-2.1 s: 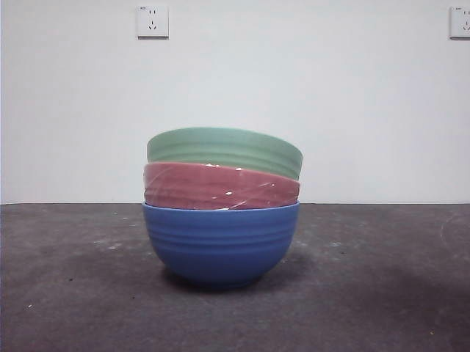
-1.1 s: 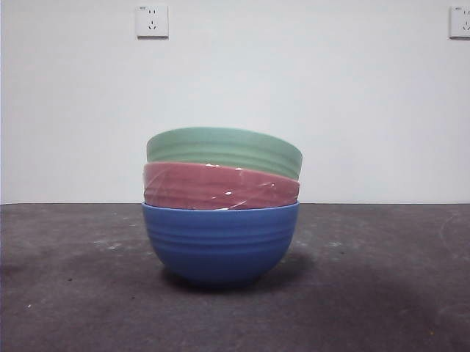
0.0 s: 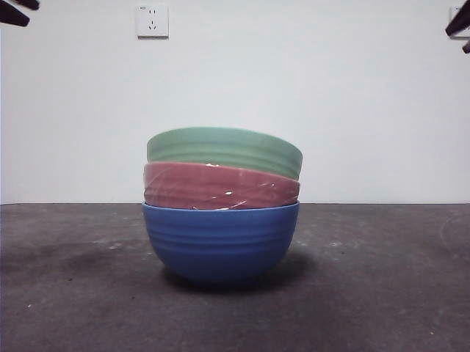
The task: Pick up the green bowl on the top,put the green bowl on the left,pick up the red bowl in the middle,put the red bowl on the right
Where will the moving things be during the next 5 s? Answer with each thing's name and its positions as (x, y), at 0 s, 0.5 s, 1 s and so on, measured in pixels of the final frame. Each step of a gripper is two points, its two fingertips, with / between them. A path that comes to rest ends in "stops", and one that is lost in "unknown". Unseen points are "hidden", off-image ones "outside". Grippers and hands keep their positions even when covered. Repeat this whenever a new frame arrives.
green bowl: (224, 173) (224, 173) (224, 173) (224, 173) (224, 173) (219, 182) (216, 146) (184, 93) (71, 120) (82, 230) (86, 236)
red bowl: (221, 205) (221, 205) (221, 205) (221, 205) (221, 205) (220, 211) (230, 212) (245, 208) stops
blue bowl: (221, 243) (221, 243) (221, 243) (221, 243) (221, 243) (224, 242) (234, 242) (245, 244) stops
left gripper: (28, 23)/(39, 7) (50, 54)/(82, 2) (96, 61)/(137, 22) (132, 106)/(176, 85) (141, 155)/(179, 140) (152, 162)/(165, 158) (159, 121)/(164, 120) (127, 65)/(132, 65) (16, 89)/(21, 88) (23, 193)/(37, 191) (13, 178)/(62, 170)
right gripper: (446, 33)/(463, 51) (438, 27)/(466, 57) (436, 28)/(465, 60) (439, 32)/(468, 63) (439, 32)/(468, 63) (439, 32)/(468, 63) (439, 32)/(468, 63) (439, 32)/(468, 63) (439, 32)/(468, 63) (431, 30)/(460, 63) (399, 24)/(428, 63)

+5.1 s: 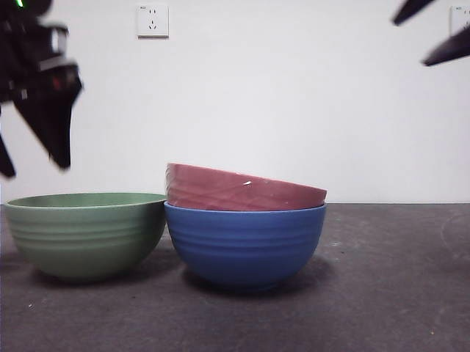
red bowl: (245, 208) (245, 208) (245, 208) (248, 199) (277, 148) (430, 105) (409, 185) (397, 213) (390, 232) stops
right gripper: (395, 23)/(424, 63) (212, 53)/(248, 86) (176, 166)/(204, 170) (188, 175)/(196, 170) (219, 117)/(227, 113) (380, 88)/(386, 84) (350, 162)/(356, 158) (339, 131)/(350, 130) (330, 71)/(349, 75) outside outside

